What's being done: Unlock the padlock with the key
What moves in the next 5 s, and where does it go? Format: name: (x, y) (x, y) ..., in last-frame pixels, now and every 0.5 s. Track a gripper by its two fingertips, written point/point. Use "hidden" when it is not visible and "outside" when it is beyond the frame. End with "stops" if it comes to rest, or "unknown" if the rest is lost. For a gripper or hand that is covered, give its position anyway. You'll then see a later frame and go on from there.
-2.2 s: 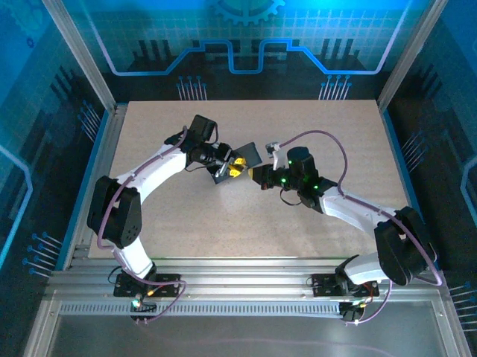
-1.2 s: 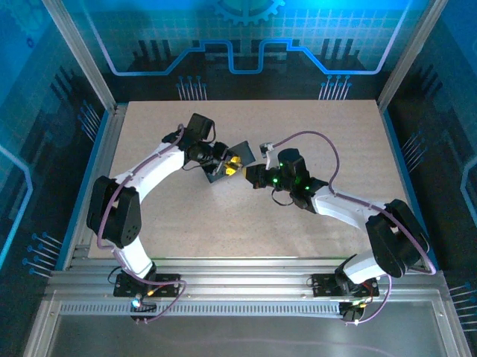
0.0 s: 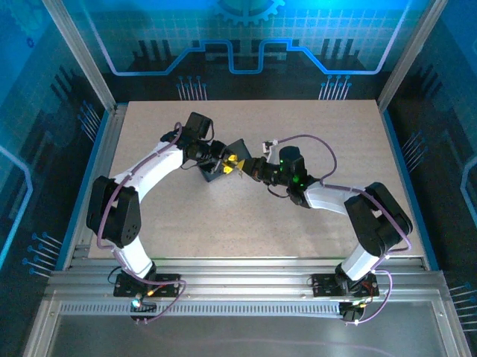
dark blue painted tin box: (225, 160) (226, 163) (228, 165) (227, 168) (227, 169) (227, 169) (224, 164) (221, 158) (216, 164) (220, 164) (224, 164)
robot's left gripper: (233, 167)/(236, 162) (235, 169)/(238, 163) (235, 173)/(238, 168) (233, 175)/(236, 170) (233, 175)/(236, 170) (233, 175)/(236, 170) (232, 171)/(235, 166) (230, 164)/(233, 159) (224, 170)/(227, 165) (231, 172)/(234, 167) (231, 171)/(234, 166)
robot's right gripper: (239, 165)/(239, 165) (246, 162)/(250, 166) (257, 170)/(261, 165) (242, 181)/(245, 173) (242, 180)/(244, 173) (240, 182)/(241, 176) (237, 171)/(237, 171) (237, 165)/(237, 165) (232, 171)/(232, 174) (266, 172)/(269, 174) (243, 183)/(246, 173)

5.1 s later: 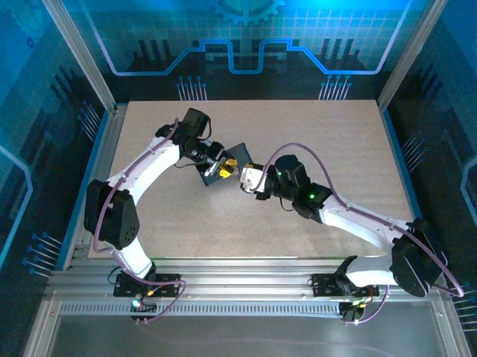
dark blue painted tin box: (225, 164) (225, 165) (224, 166) (223, 168) (221, 169) (220, 169) (220, 172) (221, 174) (221, 173) (225, 172) (229, 171)
robot's right gripper: (242, 180)/(245, 169) (241, 179)/(242, 170) (241, 180)/(242, 172) (237, 176)/(238, 169) (235, 177)/(236, 172) (232, 176)/(232, 174) (229, 179)/(230, 175) (228, 177)/(229, 176) (230, 170)/(230, 170) (239, 173)/(239, 173) (240, 174)/(240, 174)

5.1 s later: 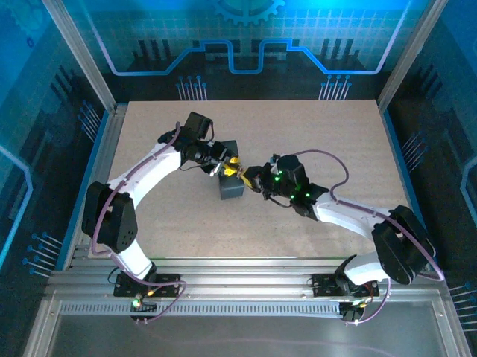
dark blue painted tin box: (230, 170) (230, 173) (229, 177) (228, 182) (226, 182) (224, 182) (222, 183) stops
small padlock: (231, 166) (230, 169) (229, 172) (228, 175) (225, 176) (223, 176) (224, 177) stops
silver keys on a ring: (240, 173) (238, 177) (237, 181) (236, 185) (233, 185) (230, 186) (226, 188) stops
robot's left gripper: (234, 169)/(237, 164) (232, 177)/(235, 172) (231, 178)/(234, 174) (231, 178)/(234, 173) (228, 177)/(232, 172) (222, 181)/(229, 171) (203, 175)/(211, 163) (185, 174)/(195, 163) (178, 174)/(188, 163) (176, 177)/(185, 167) (175, 177)/(184, 166)
robot's right gripper: (243, 173)/(244, 174) (261, 155)/(265, 157) (239, 171)/(245, 161) (233, 176)/(240, 170) (231, 175)/(235, 174) (231, 177)/(232, 177) (231, 174)/(231, 174) (223, 169)/(235, 164) (222, 183)/(235, 173) (219, 180)/(230, 172) (221, 179)/(226, 175)

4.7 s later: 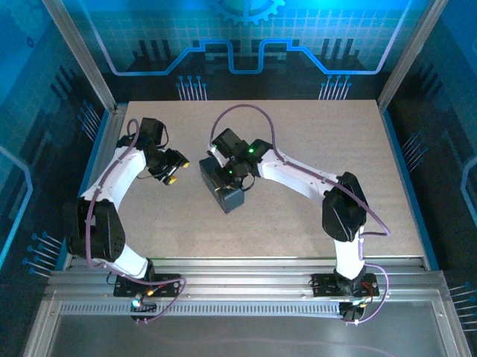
small padlock: (223, 178) (221, 180) (224, 180) (224, 180) (224, 181) (227, 178) (227, 177) (222, 174) (217, 171) (214, 168) (212, 167)
silver keys on a ring: (223, 188) (226, 189) (227, 192) (227, 192) (232, 191) (236, 189) (234, 186) (228, 181) (221, 175) stops
robot's left gripper: (176, 177)/(185, 167) (176, 177)/(185, 166) (182, 173)/(192, 163) (183, 172)/(192, 162) (182, 172)/(192, 162) (182, 172)/(192, 162) (185, 168)/(195, 159) (190, 160)/(200, 153) (194, 161)/(204, 155) (185, 154)/(196, 147) (173, 164)/(185, 155)
robot's right gripper: (219, 180)/(228, 174) (222, 178)/(227, 176) (220, 171)/(226, 170) (219, 182)/(230, 175) (225, 184)/(233, 179) (226, 181)/(232, 178) (224, 176)/(228, 176) (223, 174)/(227, 173) (220, 166)/(224, 165) (245, 153)/(252, 153) (213, 167)/(224, 157)

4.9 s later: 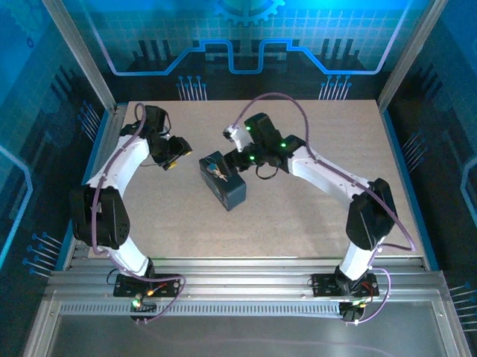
dark blue painted tin box: (223, 181) (223, 181) (223, 181) (223, 181) (223, 181) (223, 181) (223, 181) (225, 177) (228, 173) (230, 168) (227, 168)
small padlock: (212, 167) (212, 167) (212, 167) (233, 171) (268, 178) (282, 181) stops
silver keys on a ring: (219, 175) (219, 175) (220, 175) (239, 179) (272, 187) (284, 192) (284, 195) stops
robot's left gripper: (176, 162)/(188, 153) (171, 166)/(183, 156) (169, 167)/(181, 157) (169, 167)/(180, 158) (169, 167)/(181, 157) (169, 166)/(181, 157) (169, 166)/(181, 156) (169, 167)/(181, 157) (173, 168)/(186, 159) (201, 169)/(215, 165) (206, 165)/(220, 161)
robot's right gripper: (219, 167)/(231, 158) (205, 175)/(217, 164) (209, 171)/(215, 165) (222, 162)/(227, 160) (262, 167)/(268, 166) (271, 184)/(287, 180) (228, 183)/(247, 169) (220, 194)/(239, 178) (225, 186)/(240, 179) (234, 169)/(244, 175) (241, 162)/(251, 171)

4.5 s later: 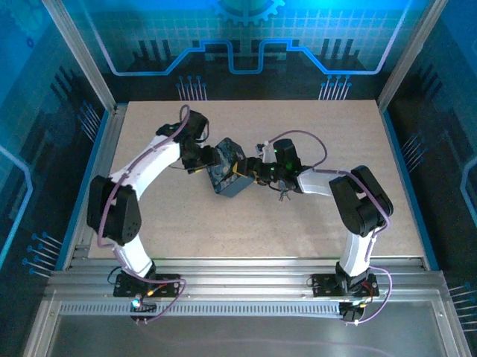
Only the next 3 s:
dark blue painted tin box: (230, 168) (227, 168) (224, 167) (221, 167) (213, 169) stops
robot's left gripper: (201, 169)/(216, 165) (206, 165)/(220, 161) (208, 163)/(222, 159) (201, 161)/(214, 157) (193, 160)/(207, 155) (166, 164)/(190, 156) (161, 172)/(185, 173)
robot's right gripper: (234, 169)/(244, 175) (241, 162)/(251, 171) (241, 169)/(255, 173) (224, 183)/(241, 181) (215, 188)/(232, 183) (258, 176)/(277, 172) (300, 176)/(324, 170)

